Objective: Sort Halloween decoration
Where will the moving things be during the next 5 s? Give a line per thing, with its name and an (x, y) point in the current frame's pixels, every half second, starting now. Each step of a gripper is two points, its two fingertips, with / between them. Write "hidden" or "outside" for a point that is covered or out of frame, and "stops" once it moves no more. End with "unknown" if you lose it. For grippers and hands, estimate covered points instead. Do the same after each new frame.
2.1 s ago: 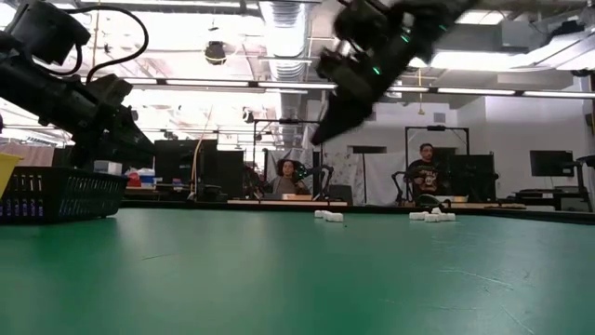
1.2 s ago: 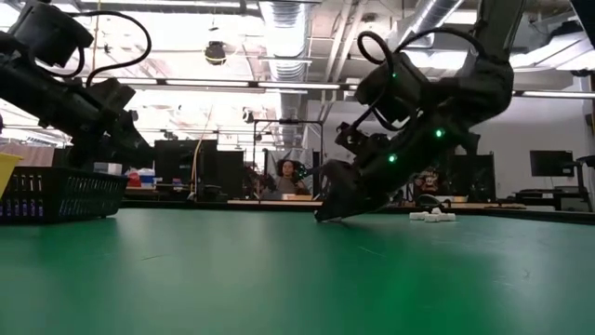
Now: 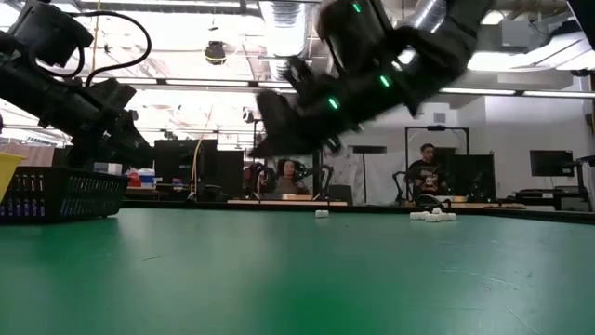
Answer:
robot's right gripper: (254, 159)/(257, 160) (182, 63)/(186, 66) (22, 31)/(30, 36) outside outside (180, 21)/(184, 28) (311, 104)/(309, 106) (317, 160)/(321, 159) (298, 209)/(310, 208) (314, 239)/(327, 235) (315, 227)/(318, 226)

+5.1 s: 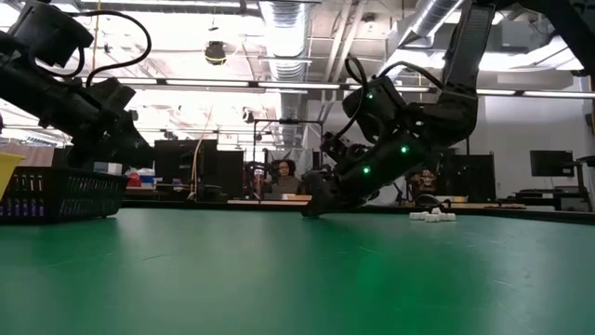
robot's right gripper: (309, 219)/(313, 218) (267, 164)/(267, 164) (276, 157)/(283, 154) (303, 190)/(310, 186) (291, 205)/(297, 201) (295, 220)/(299, 218) (292, 207)/(293, 207) (241, 148)/(243, 149) (167, 53)/(169, 54) (64, 13)/(68, 16) outside

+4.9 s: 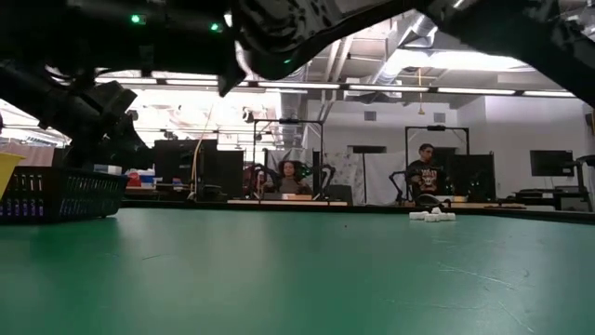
white plastic vampire teeth: (444, 215) (444, 215) (444, 215) (444, 215) (444, 215) (444, 215) (443, 215) (442, 215) (439, 215) (431, 213) (423, 212)
robot's right gripper: outside outside outside (354, 30)/(349, 35) (428, 94)/(429, 96) (460, 185)/(467, 186) (453, 200)/(468, 201) (442, 212)/(458, 212) (435, 228)/(454, 225) (433, 234)/(447, 232) (430, 226)/(434, 226)

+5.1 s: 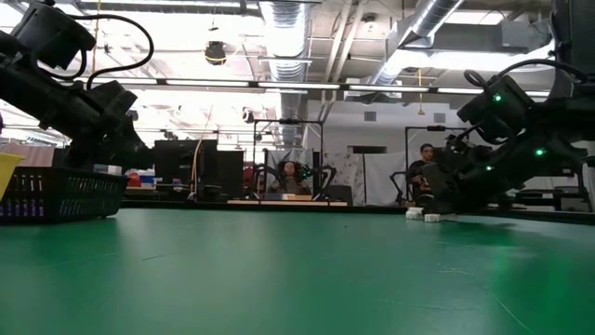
white plastic vampire teeth: (421, 211) (380, 196) (346, 205) (325, 215) (325, 215) hidden hidden hidden hidden hidden hidden
white plastic vampire teeth: (416, 216) (397, 214) stops
robot's right gripper: (426, 223)/(430, 223) (391, 205)/(395, 206) (330, 179)/(333, 180) (319, 171)/(326, 172) (307, 209)/(322, 208) (315, 235)/(329, 233) (316, 228)/(321, 227) (272, 191)/(278, 191) (185, 102)/(192, 105) (48, 65)/(61, 72) outside

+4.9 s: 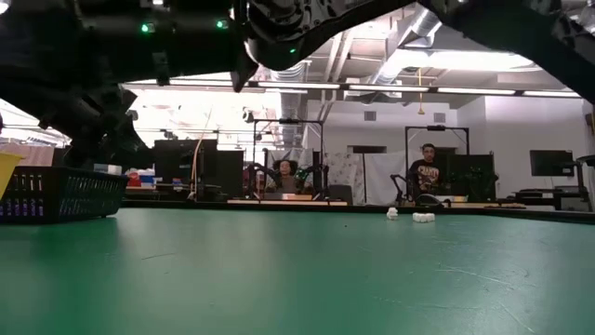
robot's right gripper: outside outside outside outside outside (381, 32)/(380, 37) (396, 132)/(398, 137) (385, 154)/(388, 156) (394, 182)/(403, 183) (372, 214)/(387, 214) (379, 225)/(382, 225)

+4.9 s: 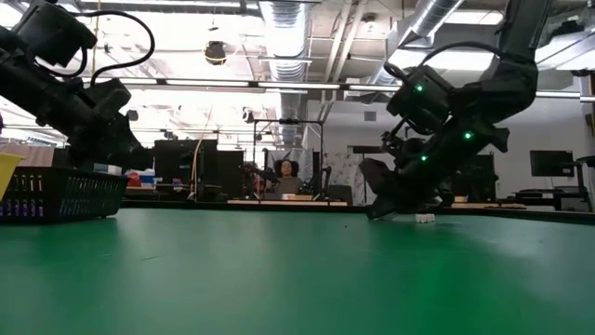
white plastic vampire teeth: (390, 214) (381, 208) (321, 154) (288, 112) (277, 94) hidden hidden hidden (15, 27) (12, 52) (6, 70)
robot's right gripper: (378, 225)/(384, 226) (366, 211)/(368, 211) (307, 158)/(309, 158) (270, 114)/(272, 115) (249, 85)/(250, 86) outside outside outside outside outside outside

